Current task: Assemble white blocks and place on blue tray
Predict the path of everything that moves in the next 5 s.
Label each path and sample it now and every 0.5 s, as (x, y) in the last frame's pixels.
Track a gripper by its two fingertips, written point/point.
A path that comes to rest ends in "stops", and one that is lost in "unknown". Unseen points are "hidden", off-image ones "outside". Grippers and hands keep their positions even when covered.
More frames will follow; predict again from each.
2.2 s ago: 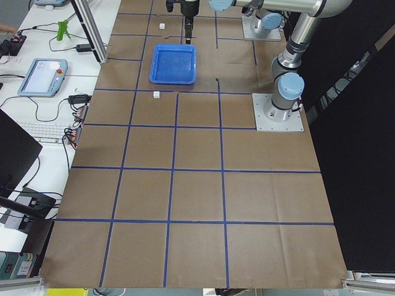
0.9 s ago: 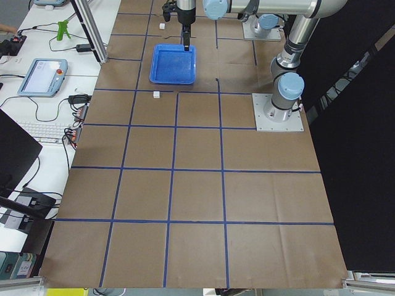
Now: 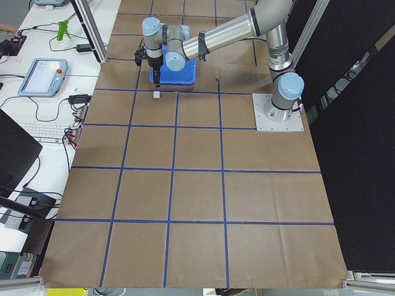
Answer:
white block: (156, 94) (156, 94) (156, 94) (156, 94) (160, 85) (165, 76) (170, 66) (172, 66) stops
white block: hidden hidden (162, 26) (162, 26) (161, 23) (160, 20) (159, 17) (164, 14) (169, 10) hidden hidden
robot's left gripper: (158, 86)/(159, 74) (156, 97)/(157, 86) (156, 99)/(157, 89) (156, 97)/(157, 93) (157, 89)/(159, 85) (162, 75)/(167, 72) (167, 67)/(173, 66) (169, 69)/(175, 69) (172, 69)/(178, 70) (167, 64)/(181, 64) (169, 47)/(184, 47)
robot's right gripper: outside (167, 14)/(155, 12) (166, 24)/(154, 23) (167, 26)/(155, 25) (166, 28)/(157, 28) (164, 28)/(159, 28) (161, 21)/(157, 21) (167, 14)/(162, 14) (171, 14)/(166, 14) (171, 17)/(166, 16) (172, 19)/(166, 19)

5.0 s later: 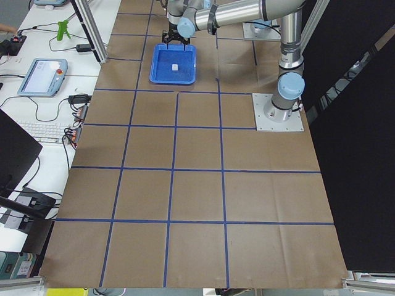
white block: hidden hidden hidden (170, 54) (173, 59) (174, 61) stops
robot's left gripper: (169, 49)/(184, 49) (175, 34)/(192, 33) (181, 33)/(196, 28) (182, 38)/(190, 29) (183, 43)/(185, 32) stops
robot's right gripper: (172, 18)/(166, 18) (172, 26)/(167, 26) (172, 43)/(166, 43) (172, 59)/(167, 59) (176, 63)/(170, 62) stops

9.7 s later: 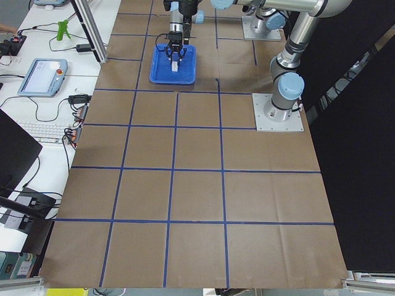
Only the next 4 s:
robot's right gripper: (178, 67)/(171, 66) (178, 67)/(171, 66) (178, 67)/(171, 67) (179, 67)/(171, 67) (180, 62)/(166, 61) (179, 48)/(167, 46) (175, 34)/(165, 30) (178, 16)/(173, 9) outside

